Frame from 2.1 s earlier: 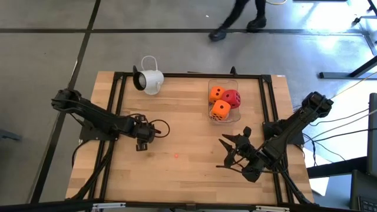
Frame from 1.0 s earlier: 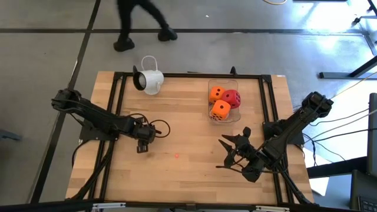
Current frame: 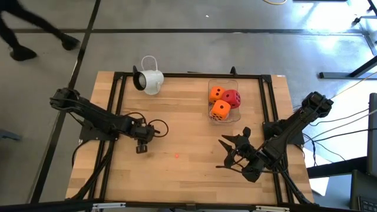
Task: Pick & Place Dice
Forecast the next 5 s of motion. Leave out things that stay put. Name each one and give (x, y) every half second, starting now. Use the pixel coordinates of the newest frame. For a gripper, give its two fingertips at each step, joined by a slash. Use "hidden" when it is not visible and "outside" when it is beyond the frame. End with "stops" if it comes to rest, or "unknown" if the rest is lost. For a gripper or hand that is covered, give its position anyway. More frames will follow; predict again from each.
small purple die: hidden hidden hidden (184, 103) (194, 91) (200, 95) (206, 99) (210, 102) (211, 103) stops
robot's left gripper: (148, 137)/(148, 141) (150, 139)/(150, 140) (168, 134)/(168, 135) (185, 101)/(185, 102) (196, 90)/(196, 91) (208, 98)/(209, 98) (210, 98)/(210, 100) (211, 101)/(211, 103) (211, 100)/(211, 103) (210, 100)/(211, 104) (197, 100)/(198, 105)
robot's right gripper: (219, 140)/(222, 136) (219, 139)/(222, 135) (222, 143)/(225, 138) (224, 140)/(228, 135) (223, 133)/(227, 128) (221, 127)/(225, 123) (221, 127)/(225, 123) (221, 127)/(225, 123) (220, 128)/(224, 124) stops

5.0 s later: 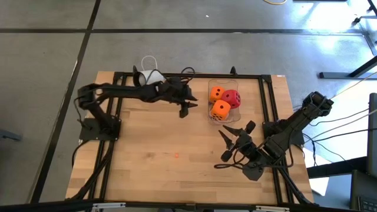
small orange die: (176, 155) (176, 155) (176, 155) (176, 155) (176, 155) (176, 155) (176, 155) (176, 155) (182, 141) (190, 124) (198, 106)
robot's left gripper: (197, 100)/(198, 105) (185, 118)/(185, 123) (178, 128)/(178, 133) (175, 140)/(175, 145) (174, 151)/(174, 156) (175, 156)/(175, 161) (176, 155)/(176, 160) (176, 156)/(176, 160) (178, 159)/(178, 160) (184, 153)/(183, 154) (199, 110)/(199, 111)

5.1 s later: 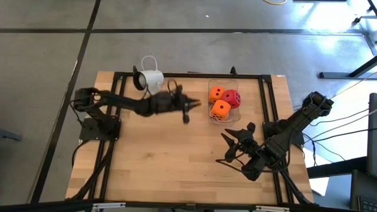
small orange die: (199, 102) (199, 86) (211, 89) (214, 92) (214, 95) (214, 98) (213, 100) stops
robot's left gripper: (200, 103)/(200, 104) (197, 82)/(197, 83) (213, 87)/(213, 88) (215, 93)/(215, 95) (215, 94)/(215, 96) (214, 93)/(215, 97) (215, 95)/(215, 98) (209, 98)/(208, 100) (187, 101)/(187, 103) (168, 105)/(168, 108) (164, 108)/(164, 110)
robot's right gripper: (222, 133)/(225, 129) (221, 132)/(225, 128) (221, 129)/(224, 126) (220, 126)/(224, 123) (220, 125)/(223, 122) (219, 125)/(223, 122) (220, 124)/(224, 120) (227, 115)/(231, 111) (230, 108)/(234, 105) (240, 97)/(240, 97) (227, 112)/(227, 112)

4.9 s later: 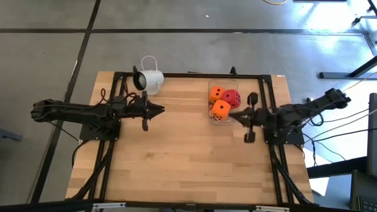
robot's left gripper: (165, 108)/(165, 110) (163, 109)/(164, 111) (158, 107)/(158, 109) (152, 109)/(152, 111) stops
robot's right gripper: (228, 116)/(228, 116) (230, 113)/(230, 113) (232, 109)/(232, 109) (232, 109)/(232, 108) (232, 112)/(232, 112) (231, 115)/(231, 114) stops

